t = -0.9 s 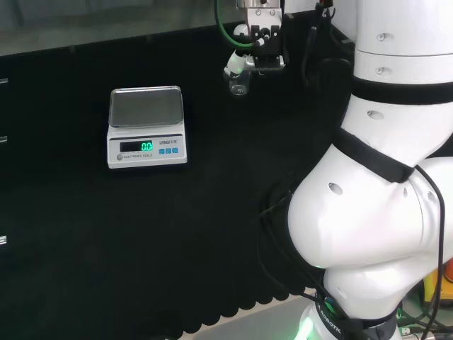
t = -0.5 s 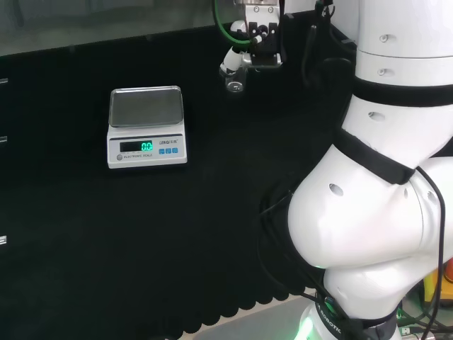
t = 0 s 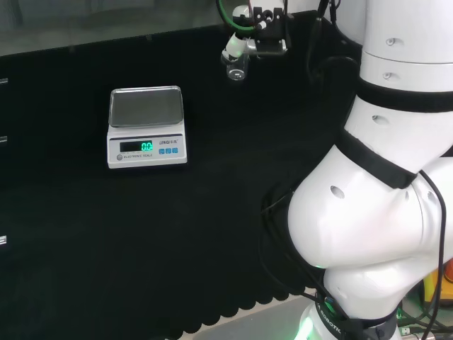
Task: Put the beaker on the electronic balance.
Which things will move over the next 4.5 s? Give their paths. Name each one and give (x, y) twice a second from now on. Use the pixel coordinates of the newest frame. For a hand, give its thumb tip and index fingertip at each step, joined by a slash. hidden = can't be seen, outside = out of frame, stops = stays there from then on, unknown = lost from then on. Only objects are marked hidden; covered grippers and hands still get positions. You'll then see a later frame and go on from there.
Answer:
clear glass beaker: (237, 66) (223, 58) (201, 59) (179, 60) (157, 62) (150, 74) (143, 87) (142, 91) (142, 94) (142, 97)
robot hand: (226, 61)/(249, 57) (212, 53)/(236, 48) (190, 54)/(214, 49) (167, 55)/(192, 49) (144, 57)/(170, 50) (138, 70)/(163, 62) (132, 82)/(157, 75) (126, 86)/(156, 75) (120, 87)/(157, 73) (114, 88)/(157, 70)

